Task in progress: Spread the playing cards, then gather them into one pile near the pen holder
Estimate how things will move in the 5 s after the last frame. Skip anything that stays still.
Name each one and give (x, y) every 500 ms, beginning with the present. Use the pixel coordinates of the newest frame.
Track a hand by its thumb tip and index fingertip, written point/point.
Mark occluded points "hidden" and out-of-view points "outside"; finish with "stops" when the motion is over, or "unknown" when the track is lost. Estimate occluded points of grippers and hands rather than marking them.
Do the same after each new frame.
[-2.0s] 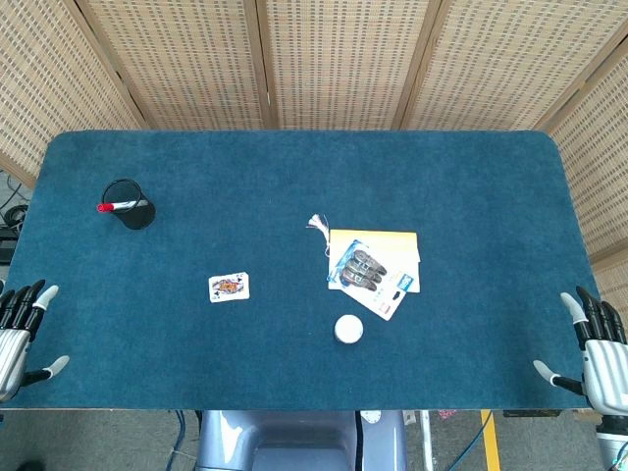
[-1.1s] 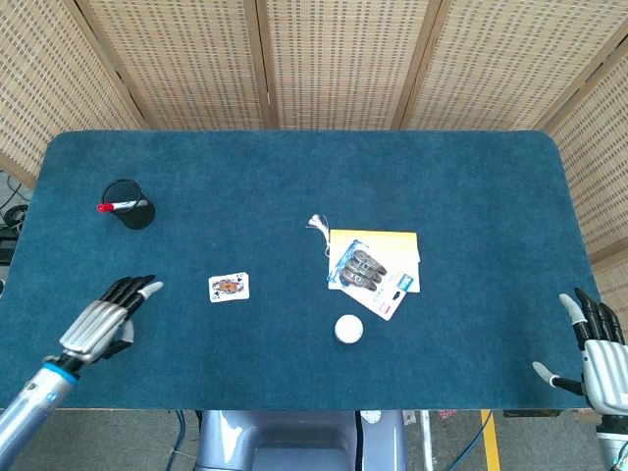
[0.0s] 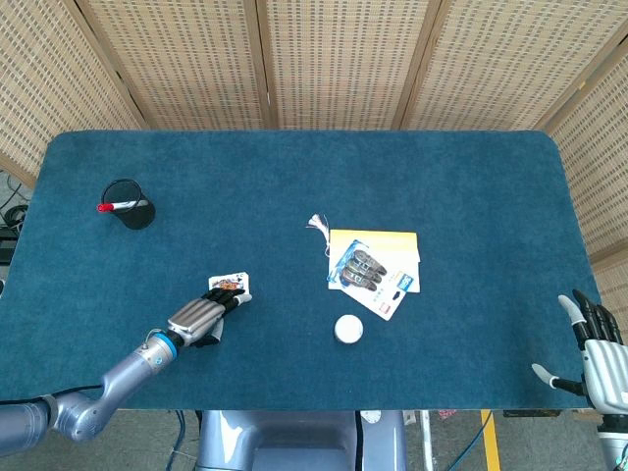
queen playing card: (229, 287) (206, 273) (183, 267) stops
ace of spades card: hidden (225, 285) (225, 285) (225, 285) (232, 289) (240, 316) stops
left robot hand: (221, 321)/(250, 296) (203, 306)/(231, 283) (189, 299)/(213, 274) (202, 304)/(229, 278) (217, 318)/(245, 293) (220, 349)/(252, 328) (219, 325)/(244, 289) (218, 303)/(234, 267) (219, 304)/(231, 266) (220, 304)/(231, 270) (222, 303)/(231, 272)

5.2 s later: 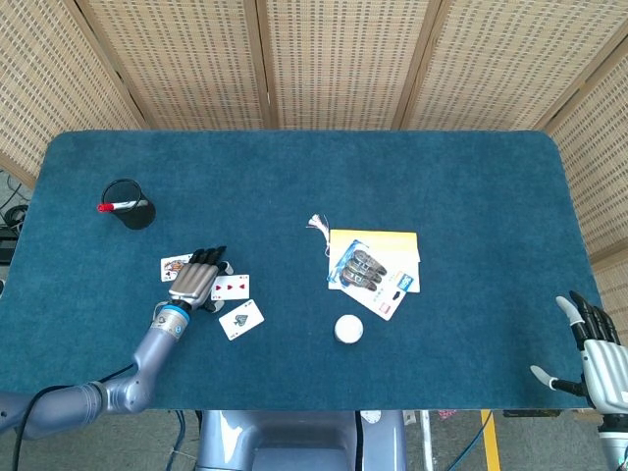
three of hearts card: (230, 287) (230, 287) (230, 285) (224, 280) (203, 271) (173, 261) (177, 266) stops
left robot hand: (223, 302)/(232, 273) (223, 302)/(232, 273) (222, 300)/(230, 271) (217, 293)/(223, 267) (197, 285)/(201, 259) (168, 277)/(170, 250) (172, 281)/(174, 254) (172, 282)/(174, 251) (181, 285)/(184, 244) (204, 301)/(212, 252) (234, 327)/(247, 277)

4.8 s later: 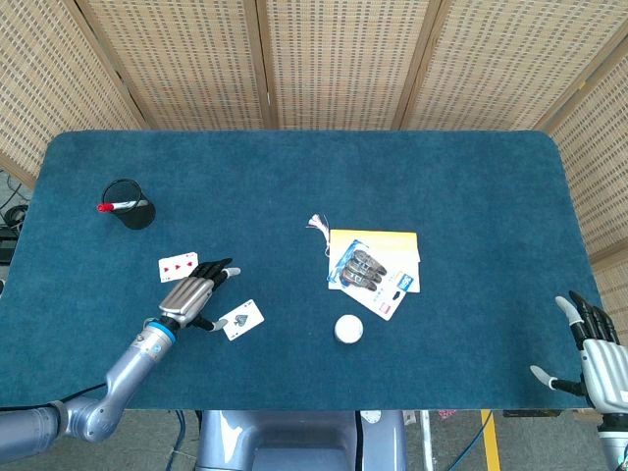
left robot hand: (226, 321)/(239, 271) (245, 337)/(258, 287) (255, 347)/(268, 296) (259, 354)/(273, 304) (264, 364)/(281, 314) (261, 361)/(281, 309) (237, 344)/(248, 308) (239, 343)/(249, 308) (242, 345)/(251, 311) (242, 345)/(248, 313) (239, 343)/(244, 313)

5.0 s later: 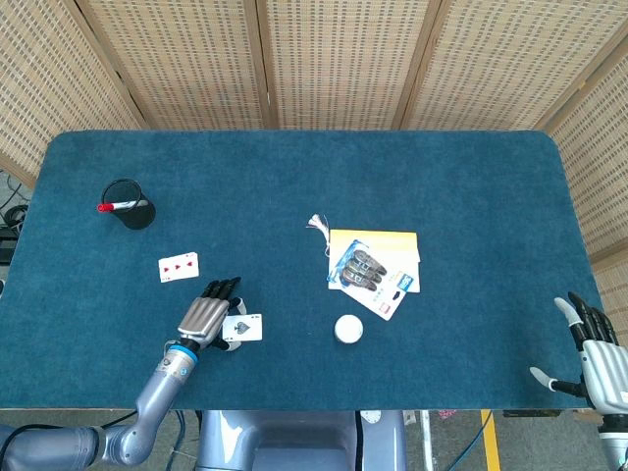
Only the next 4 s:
ace of spades card: (242, 328) (237, 321) (224, 305) (201, 281) (185, 268) (180, 266) stops
left robot hand: (239, 343)/(244, 313) (234, 336)/(239, 306) (222, 321)/(227, 291) (199, 297)/(202, 267) (184, 283)/(185, 254) (180, 282)/(180, 253) (179, 282)/(179, 253) (177, 281)/(179, 247) (177, 281)/(179, 230)

